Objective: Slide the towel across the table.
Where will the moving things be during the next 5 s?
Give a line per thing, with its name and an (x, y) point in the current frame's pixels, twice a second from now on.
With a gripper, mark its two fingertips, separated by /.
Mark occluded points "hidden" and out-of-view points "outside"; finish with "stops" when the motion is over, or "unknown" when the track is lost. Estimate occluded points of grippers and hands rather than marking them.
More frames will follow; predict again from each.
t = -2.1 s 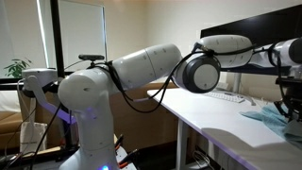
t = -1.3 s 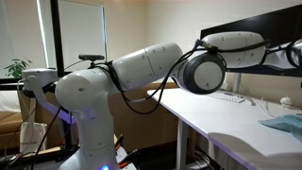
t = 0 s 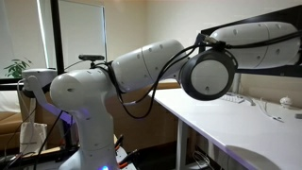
light blue towel: hidden hidden hidden hidden hidden hidden hidden hidden (290, 127) (269, 118) (247, 110)
white cable: (269, 111) (269, 111) (269, 111) (269, 111) (269, 111) (269, 111) (269, 111) (269, 111) (268, 110) (263, 107) (259, 104)
gripper: outside outside outside outside outside outside outside outside outside (276, 121)/(274, 121) (243, 110)/(241, 110)

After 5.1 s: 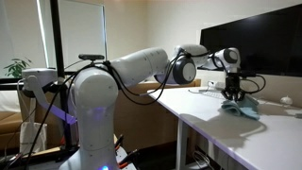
light blue towel: (241, 108) (219, 101) (208, 99) (198, 97) (193, 97) (194, 98) (195, 98) (198, 98) (206, 97) (213, 98) (213, 98)
white cable: (258, 103) (247, 101) (245, 101) (244, 100) (242, 101) stops
gripper: (235, 108)/(233, 107) (214, 102)/(213, 101) (203, 99)/(202, 99) (194, 98)/(193, 98) (188, 97)/(187, 97) (190, 98)/(189, 98) (190, 98)/(190, 98) (197, 97)/(196, 97) (206, 92)/(206, 92) (212, 91)/(211, 91) (211, 91)/(211, 91)

